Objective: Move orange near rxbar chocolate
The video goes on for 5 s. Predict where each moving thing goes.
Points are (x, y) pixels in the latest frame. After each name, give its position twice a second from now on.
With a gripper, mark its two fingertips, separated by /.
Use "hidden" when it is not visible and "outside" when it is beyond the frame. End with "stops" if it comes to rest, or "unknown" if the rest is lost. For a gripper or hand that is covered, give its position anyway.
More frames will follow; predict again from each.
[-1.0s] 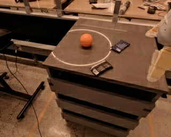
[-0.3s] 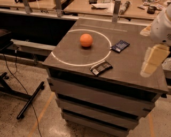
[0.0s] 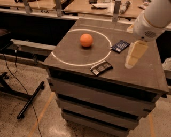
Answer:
orange: (87, 40) (87, 40) (87, 40) (87, 40) (87, 40) (86, 40) (85, 41) (90, 38) (98, 40) (99, 51) (99, 56)
robot gripper with yellow fingers: (128, 67)/(127, 31) (113, 56)/(117, 26) (104, 49)/(113, 25) (95, 48)/(107, 26) (86, 49)/(99, 30) (83, 49)/(93, 34) (81, 47)/(87, 37) (88, 44)/(92, 34) (96, 46)/(99, 35) (98, 58)/(100, 46) (97, 64)/(100, 50)

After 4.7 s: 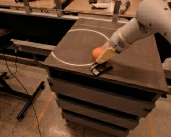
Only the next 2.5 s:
orange: (99, 55) (98, 56) (98, 57) stops
black rxbar chocolate bar: (102, 68) (102, 70) (103, 72) stops
robot gripper with yellow fingers: (98, 62)/(101, 49) (97, 65)/(100, 50) (95, 68)/(99, 51) (95, 70)/(99, 50) (97, 70)/(102, 45) (99, 69)/(104, 42)

